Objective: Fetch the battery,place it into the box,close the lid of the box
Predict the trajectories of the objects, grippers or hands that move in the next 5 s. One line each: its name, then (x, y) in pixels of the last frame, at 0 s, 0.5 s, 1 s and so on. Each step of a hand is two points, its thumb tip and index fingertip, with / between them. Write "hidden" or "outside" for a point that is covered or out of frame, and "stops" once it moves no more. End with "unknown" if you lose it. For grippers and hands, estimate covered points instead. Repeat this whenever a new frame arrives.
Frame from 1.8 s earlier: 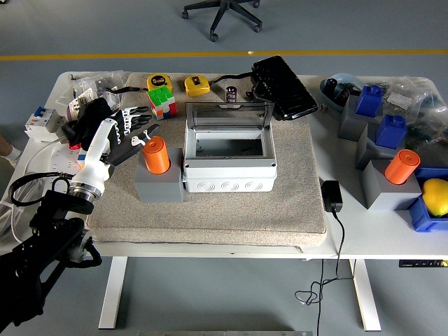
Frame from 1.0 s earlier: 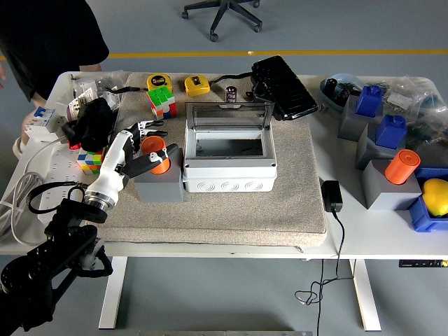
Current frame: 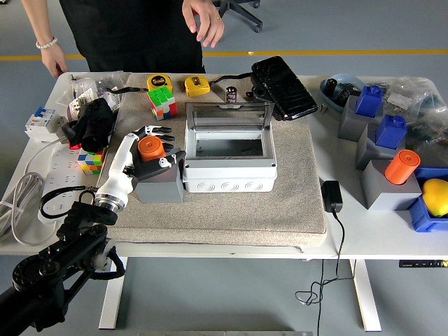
orange cylindrical battery: (154, 155) (157, 158) (160, 156) (197, 150) (229, 146) (248, 143) (247, 142) (235, 143) (223, 146) stops
white and black robot hand: (185, 153)/(171, 130) (188, 151)/(175, 137) (188, 141)/(175, 141) (232, 152)/(217, 137) (266, 161)/(253, 125) (283, 166)/(276, 122) (282, 167)/(276, 125) (272, 164)/(265, 125) (270, 162)/(266, 130) (282, 161)/(278, 129) (282, 158)/(276, 127)
human hand with bracelet on the left: (66, 71)/(60, 78) (114, 47)/(113, 51) (122, 47)/(122, 52) (120, 48)/(120, 54) (119, 50)/(118, 56) stops
human hand with watch on the right: (193, 32)/(199, 40) (208, 91)/(216, 106) (212, 100)/(221, 121) stops

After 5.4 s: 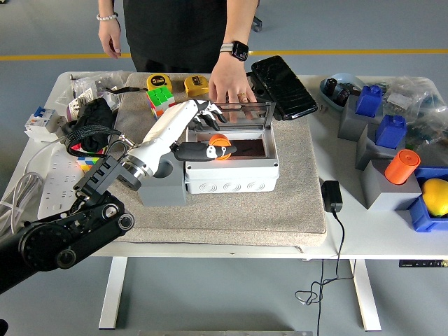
orange cylindrical battery: (220, 147) (220, 147) (234, 148) (241, 148) (235, 147) stops
white and black robot hand: (236, 148)/(226, 121) (214, 167)/(204, 141) (246, 169)/(237, 144) (289, 161)/(279, 134) (291, 145)/(280, 118) (274, 153)/(264, 128) (268, 164)/(257, 141) (256, 162)/(246, 141) (243, 159)/(233, 138) (253, 160)/(243, 138) (269, 162)/(259, 140)

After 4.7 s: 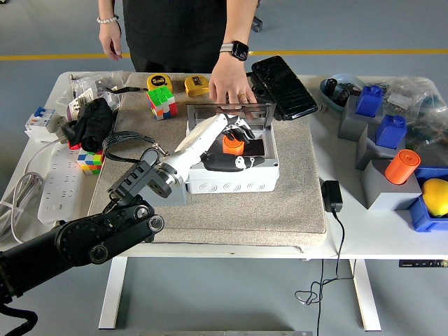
tinted transparent box lid: (231, 116) (231, 116) (231, 116) (231, 116) (230, 117) (230, 117) (230, 117) (230, 120) (230, 128) (230, 136) (230, 143)
white and black robot hand: (264, 160)/(254, 138) (272, 162)/(262, 141) (254, 161)/(244, 141) (240, 157)/(229, 136) (247, 139)/(236, 118) (256, 119)/(245, 94) (255, 112)/(244, 84) (247, 133)/(237, 107) (249, 144)/(238, 119) (248, 155)/(237, 131) (231, 138)/(219, 118)
human hand with bracelet on the left: (119, 55)/(118, 61) (118, 55)/(118, 61) (118, 55)/(118, 61) (118, 55)/(118, 61) (118, 55)/(118, 61) (118, 55)/(118, 61) (118, 56)/(118, 61) (119, 52)/(119, 58) (123, 38)/(123, 42) (126, 29)/(125, 32) outside
human hand with watch on the right: (212, 101)/(221, 122) (212, 101)/(221, 122) (212, 101)/(221, 122) (212, 101)/(220, 122) (211, 101)/(220, 121) (210, 101)/(218, 121) (210, 100)/(215, 122) (210, 101)/(217, 121) (208, 100)/(214, 118) (184, 94)/(194, 108) (149, 85)/(165, 96)

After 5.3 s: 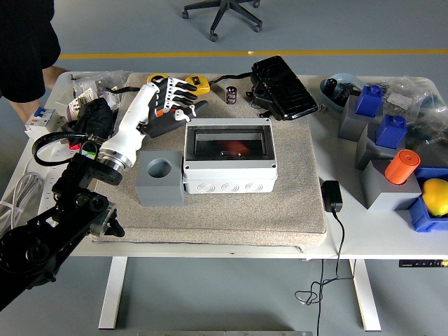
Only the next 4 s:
white and black robot hand: (207, 104)/(197, 88) (133, 65)/(124, 57) (107, 59)/(98, 52) (100, 58)/(91, 52) (98, 57)/(89, 52) (101, 60)/(93, 55) (103, 65)/(96, 60) (104, 62)/(96, 57) (104, 60)/(96, 55)

